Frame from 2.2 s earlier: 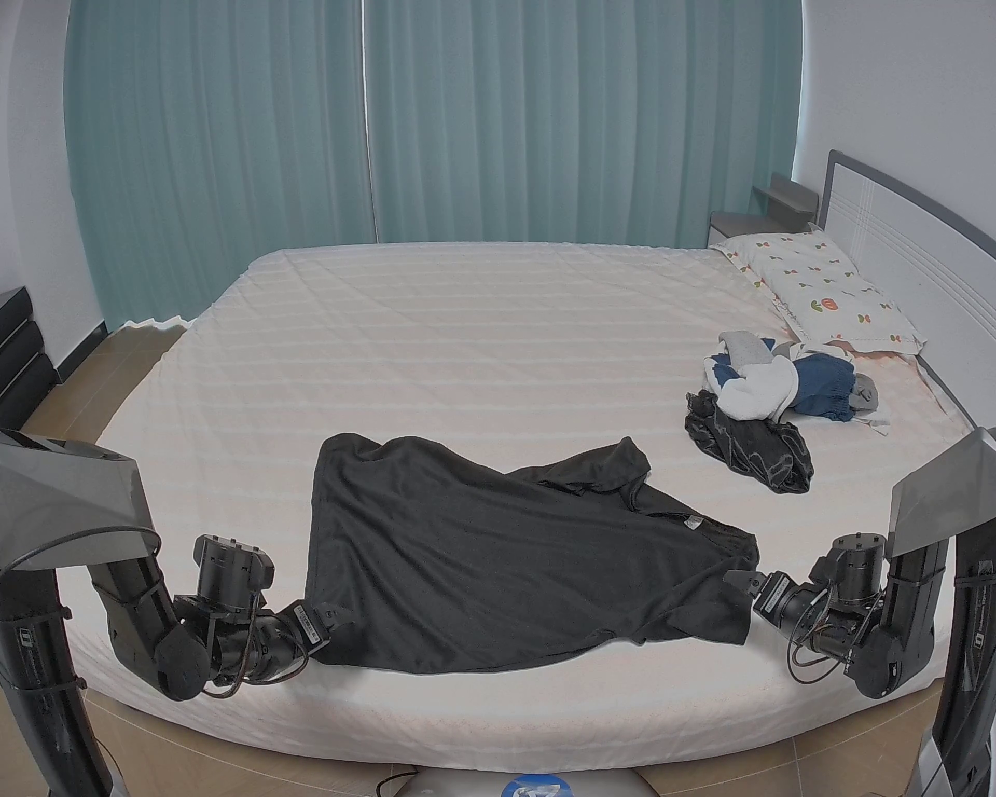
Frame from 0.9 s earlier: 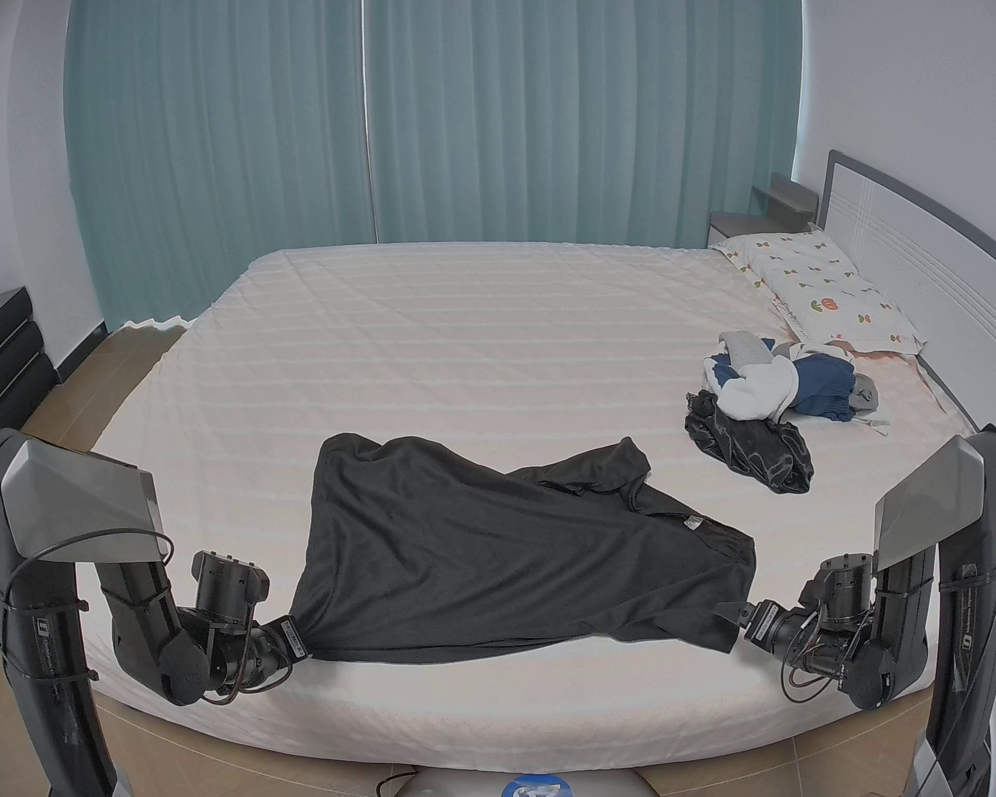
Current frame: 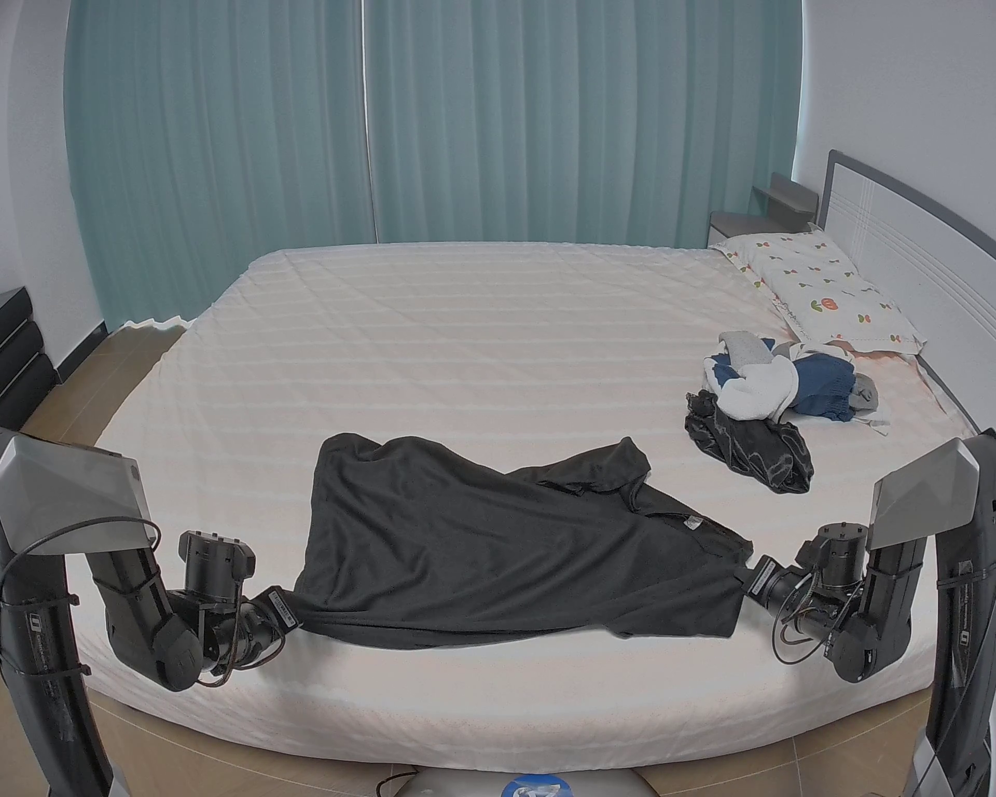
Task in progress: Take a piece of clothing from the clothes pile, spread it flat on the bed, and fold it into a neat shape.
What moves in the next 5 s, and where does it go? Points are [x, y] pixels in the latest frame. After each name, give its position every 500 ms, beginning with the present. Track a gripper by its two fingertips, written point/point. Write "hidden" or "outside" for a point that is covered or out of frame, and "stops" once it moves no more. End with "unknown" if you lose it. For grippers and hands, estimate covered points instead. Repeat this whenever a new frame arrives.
black T-shirt: [506, 550] [503, 543] [500, 539] [501, 539] [503, 539] [503, 539] [504, 540] [509, 546] [511, 558] [506, 574] [503, 583]
robot's left gripper: [284, 618]/[287, 616] [288, 590]/[291, 587] [293, 582]/[296, 579] [295, 585]/[297, 583] [295, 586]/[297, 584] [295, 586]/[297, 584] [295, 587]/[297, 585] [295, 587]/[297, 585] [270, 616]/[273, 614] [261, 640]/[264, 639] [260, 689]/[264, 689]
robot's right gripper: [740, 568]/[742, 569] [727, 514]/[729, 516] [701, 495]/[721, 510] [709, 501]/[743, 528] [692, 564]/[731, 564] [669, 584]/[711, 572] [683, 583]/[691, 581] [718, 617]/[720, 617] [744, 657]/[746, 656] [747, 711]/[749, 710] [751, 727]/[754, 726]

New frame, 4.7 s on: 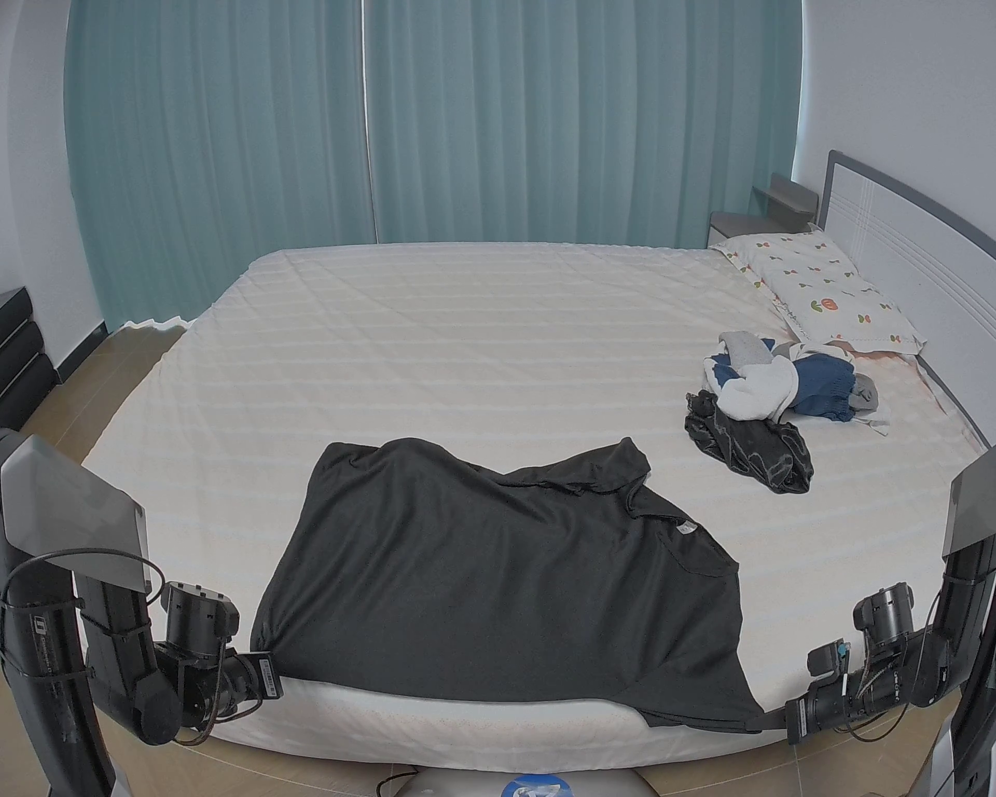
black T-shirt: [503, 581] [503, 584] [503, 588] [503, 592] [503, 592] [516, 593] [539, 594] [562, 596] stops
robot's left gripper: [256, 662]/[260, 662] [263, 699]/[267, 699] [239, 697]/[299, 703] [225, 660]/[291, 657] [231, 637]/[286, 623] [235, 654]/[286, 638] [236, 657]/[287, 640] [254, 659]/[303, 633] [255, 651]/[301, 619] stops
robot's right gripper: [750, 721]/[752, 720] [750, 729]/[752, 728] [729, 716]/[766, 700] [730, 620]/[773, 627] [678, 558]/[724, 576] [671, 547]/[718, 567] [675, 512]/[721, 538] [666, 492]/[707, 529] [645, 481]/[686, 520] [664, 465]/[704, 501] [695, 437]/[733, 472]

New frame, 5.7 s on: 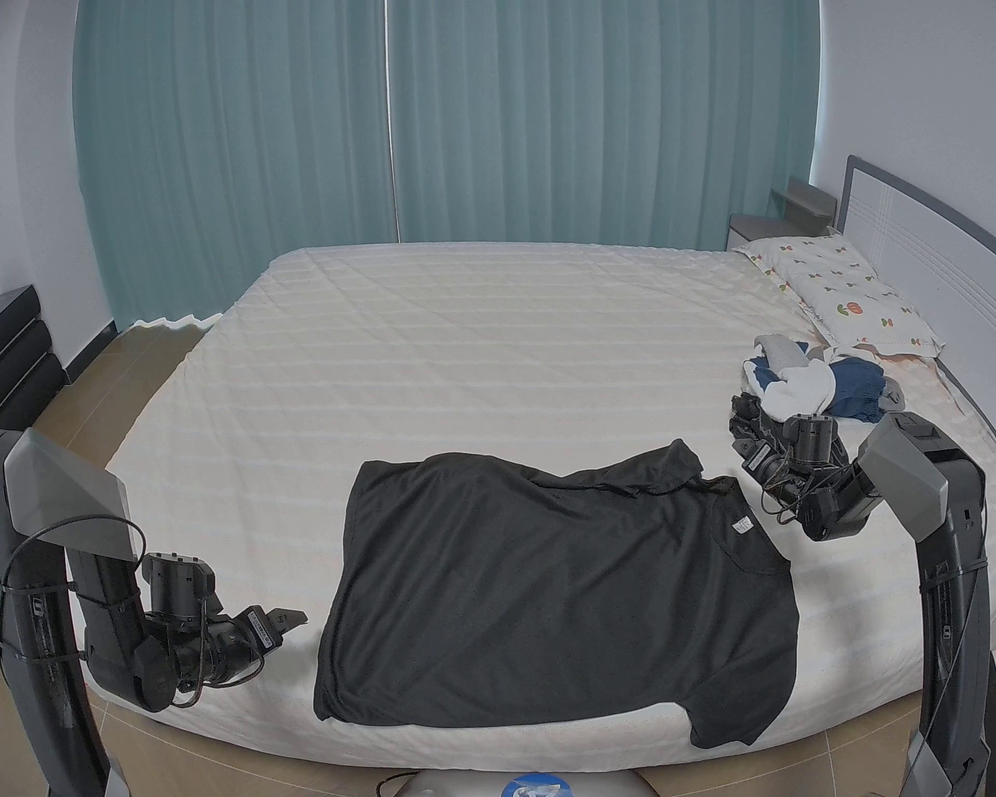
black T-shirt: [562, 596] [562, 596] [562, 596] [562, 596] [563, 590] [563, 593] [564, 605] [565, 616] stops
robot's right gripper: [742, 439]/[777, 475] [676, 459]/[718, 492] [640, 466]/[683, 498] [653, 442]/[656, 444] [630, 385]/[653, 405] [638, 395]/[679, 429] [657, 437]/[701, 471] [651, 458]/[696, 491] [628, 441]/[670, 475] [641, 366]/[681, 395] [641, 400]/[683, 429]

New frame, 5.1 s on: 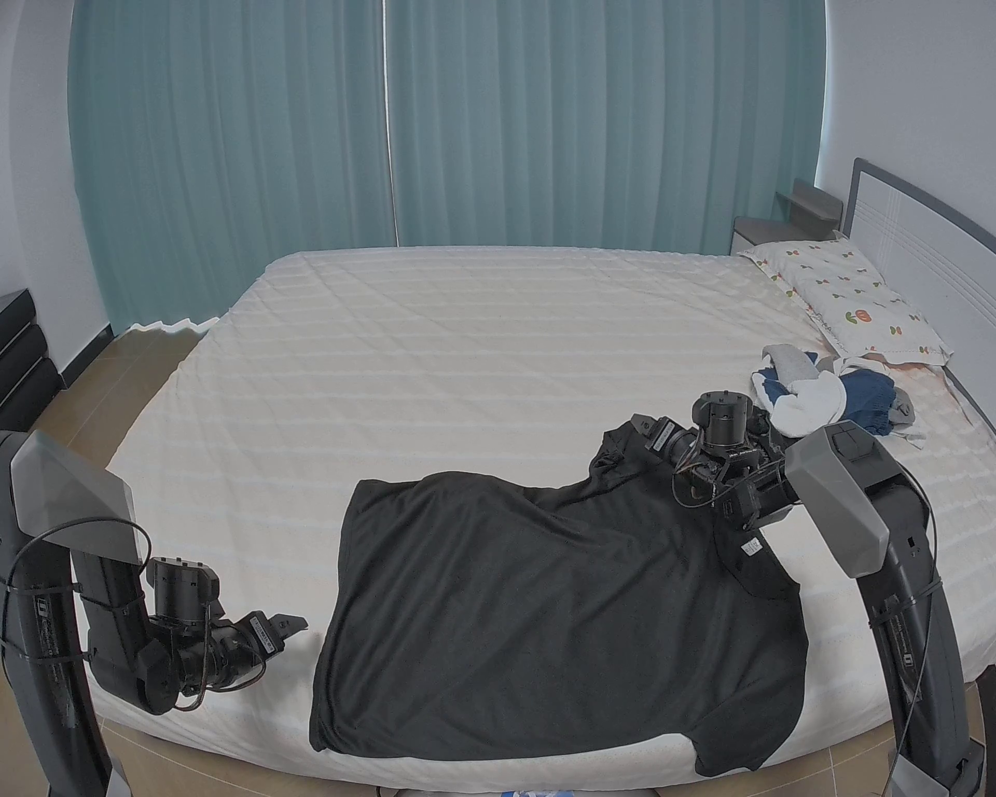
black T-shirt: [568, 612] [568, 612] [567, 599] [565, 591] [565, 590] [555, 591] [547, 600] [548, 613] stops
robot's left gripper: [257, 653]/[305, 623] [258, 647]/[304, 613] [263, 637]/[308, 600] [282, 587]/[327, 550] [298, 584]/[341, 544] [302, 589]/[346, 549] [301, 573]/[340, 530] [294, 518]/[337, 478] [313, 479]/[355, 443] [332, 503]/[374, 471] [348, 486]/[356, 480]
robot's right gripper: [642, 412]/[685, 442] [685, 471]/[730, 502] [737, 485]/[761, 531] [734, 536]/[753, 585] [734, 540]/[753, 589] [734, 539]/[753, 588] [733, 541]/[752, 590] [731, 542]/[751, 590] [728, 545]/[750, 592] stops

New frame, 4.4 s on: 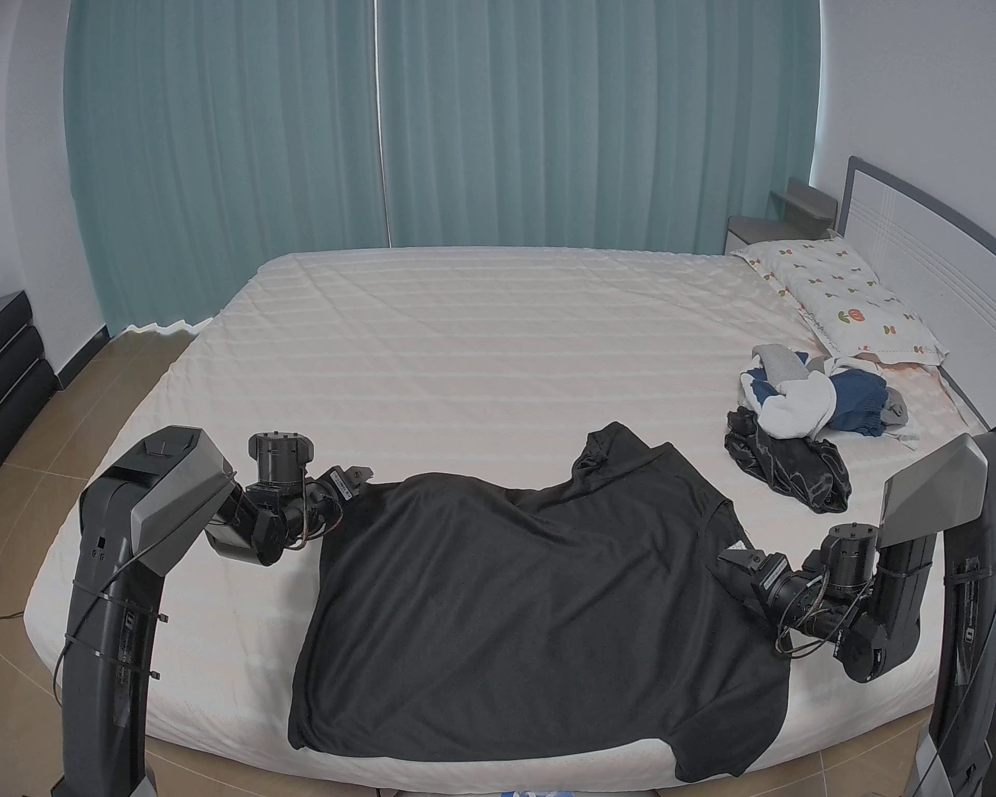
black T-shirt: [548, 613] [548, 613] [545, 611] [542, 609] [537, 606] [534, 604] [534, 606] [534, 602] [534, 586] [535, 566] [535, 553]
robot's left gripper: [329, 505]/[372, 473] [343, 492]/[366, 474] [329, 474]/[331, 472] [311, 469]/[314, 467] [302, 465]/[305, 463] [297, 461]/[300, 459] [279, 484]/[317, 447] [276, 530]/[314, 486] [255, 598]/[289, 550] [257, 633]/[292, 585] [278, 652]/[324, 615]

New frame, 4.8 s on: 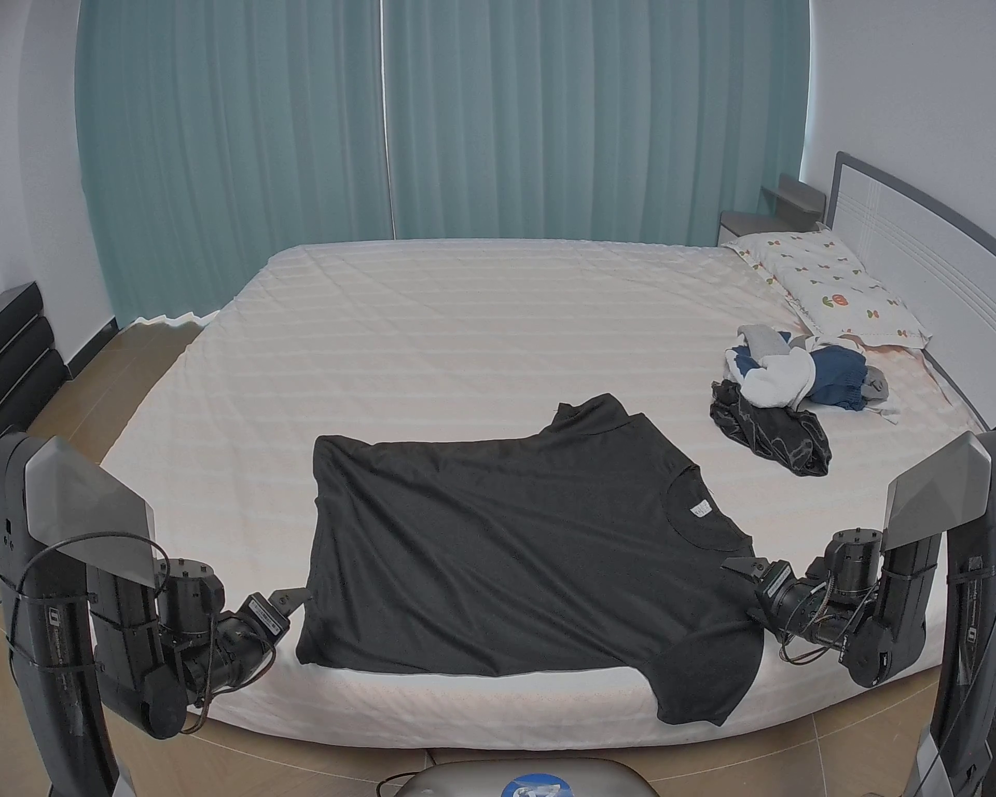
robot's left gripper: [270, 639]/[307, 593] [283, 659]/[334, 628] [303, 645]/[337, 630] [285, 655]/[288, 654] [273, 674]/[281, 672] [256, 660]/[308, 637] [277, 645]/[329, 641] [284, 653]/[334, 656] [298, 662]/[301, 662] [294, 645]/[297, 644] [292, 643]/[295, 642]
robot's right gripper: [728, 559]/[751, 605] [728, 560]/[752, 606] [727, 559]/[750, 605] [727, 559]/[751, 605] [728, 559]/[751, 605] [727, 558]/[751, 604] [727, 559]/[750, 604] [725, 561]/[750, 606] [726, 563]/[752, 605] [722, 582]/[763, 599] [716, 629]/[760, 631]

